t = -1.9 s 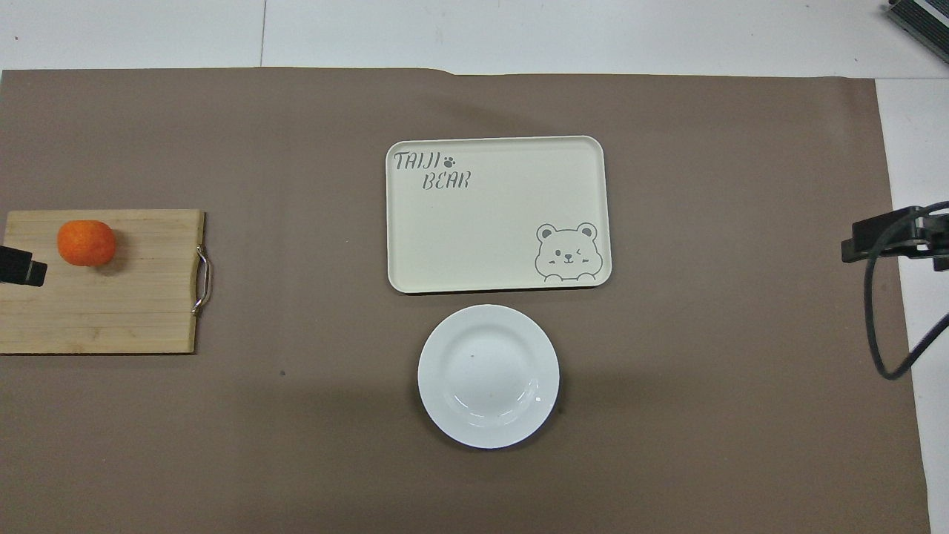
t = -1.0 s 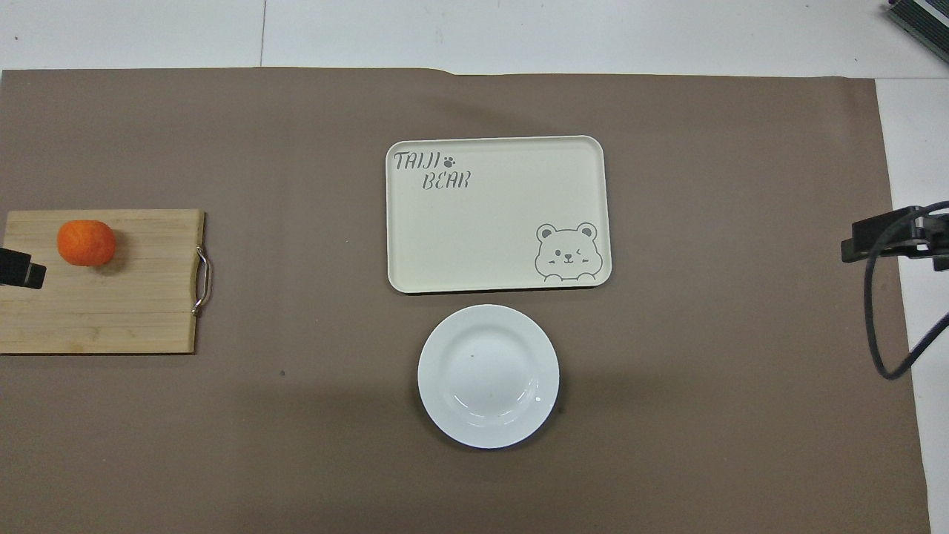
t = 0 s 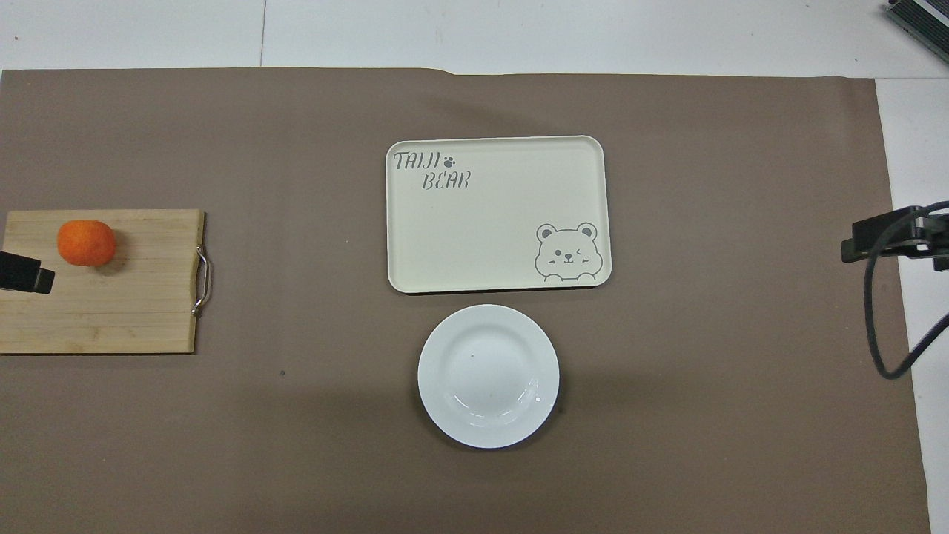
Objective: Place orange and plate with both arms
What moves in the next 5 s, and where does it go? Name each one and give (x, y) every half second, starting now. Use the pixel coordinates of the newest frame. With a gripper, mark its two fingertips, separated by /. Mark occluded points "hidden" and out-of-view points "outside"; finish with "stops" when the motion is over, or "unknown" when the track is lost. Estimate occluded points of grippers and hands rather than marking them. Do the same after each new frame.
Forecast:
orange: (86, 243) (86, 243) (86, 243) (86, 243) (86, 243) (84, 243) (76, 236) (99, 235) (217, 273) (371, 329) hidden
left gripper: (52, 282)/(39, 277) (48, 258)/(34, 253) (34, 230)/(20, 226) (50, 222)/(39, 219) (88, 233)/(80, 231) (108, 243)/(103, 241) (107, 242)/(106, 241) (132, 246)/(133, 245) (251, 287)/(254, 286) (415, 342)/(413, 339) (498, 379)/(496, 379)

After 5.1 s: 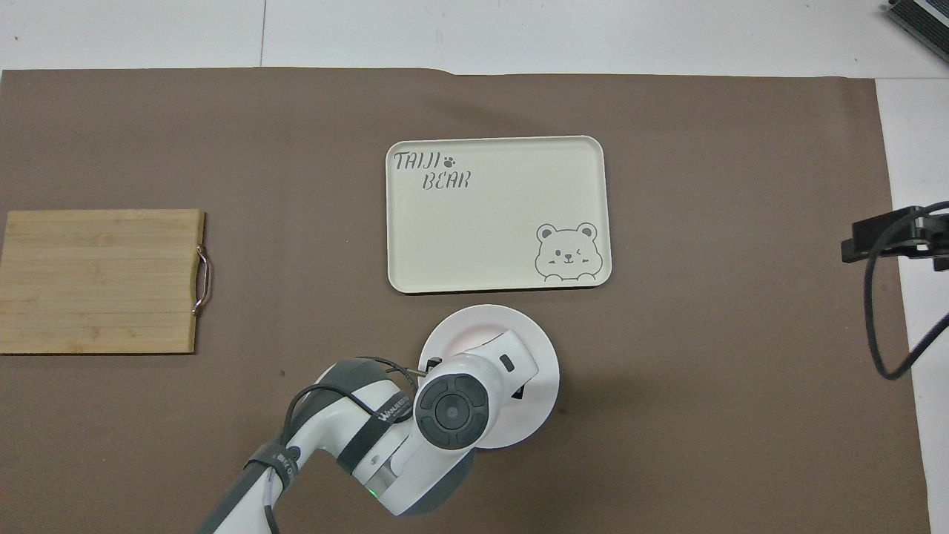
left gripper: (520, 389)/(519, 390) (526, 374)/(527, 375) (495, 318)/(494, 315) (330, 233)/(308, 232) (170, 198)/(140, 195) (79, 210)/(67, 208) (60, 217)/(47, 215) (51, 225)/(36, 224) (39, 233)/(24, 234) stops
right gripper: (842, 251)/(854, 239) (842, 251)/(854, 239) (842, 251)/(854, 239) (842, 251)/(854, 239) (842, 253)/(854, 241) (816, 268)/(825, 257) (741, 285)/(745, 275) (654, 285)/(656, 277) (597, 303)/(599, 297) (566, 329)/(567, 324) (554, 353)/(552, 349)

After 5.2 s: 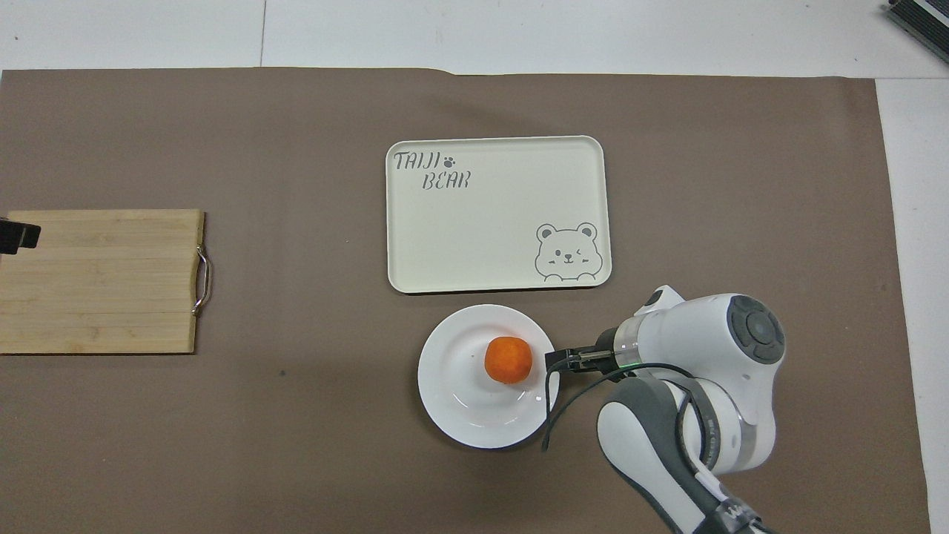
orange: (507, 360) (507, 360) (507, 360) (508, 360) (515, 362) (524, 365) (517, 367) (520, 374) (557, 308) (535, 252) (513, 233)
white round plate: (488, 375) (488, 375) (488, 375) (489, 376) (494, 379) (507, 383) (518, 380) (530, 348) (531, 287) (519, 229) (501, 212)
right gripper: (549, 363)/(546, 360) (543, 371)/(537, 368) (537, 374)/(530, 371) (535, 382)/(530, 381) (541, 387)/(538, 387) (554, 389)/(551, 389) (568, 385)/(565, 385) (580, 355)/(577, 355) (582, 300)/(579, 300) (563, 249)/(560, 248) (544, 234)/(540, 232)

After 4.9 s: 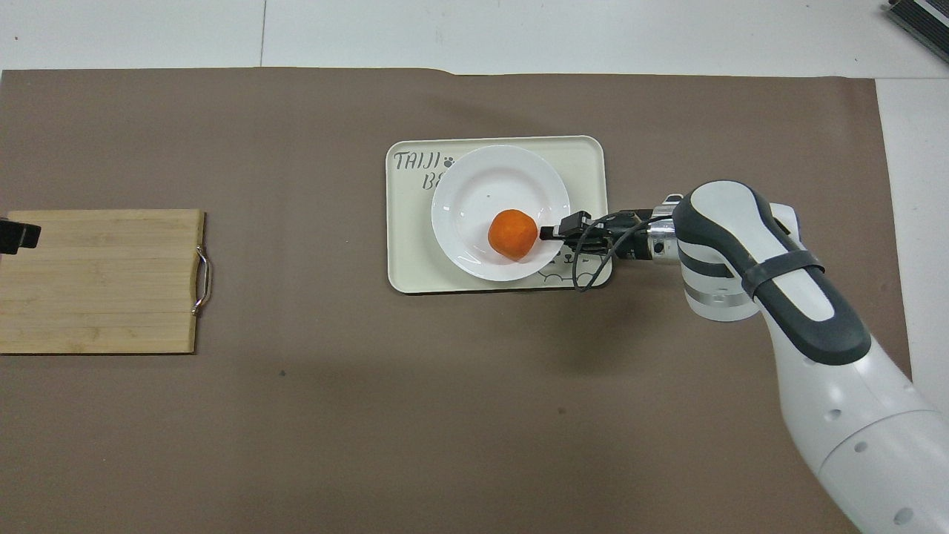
right gripper: (543, 234)/(540, 233) (548, 231)/(542, 225) (561, 216)/(552, 208) (615, 215)/(618, 207) (697, 225)/(710, 215) (787, 241)/(795, 232) (841, 257)/(849, 250) (863, 266)/(873, 258) (859, 268)/(870, 260) (851, 264)/(863, 255) (851, 264)/(863, 255)

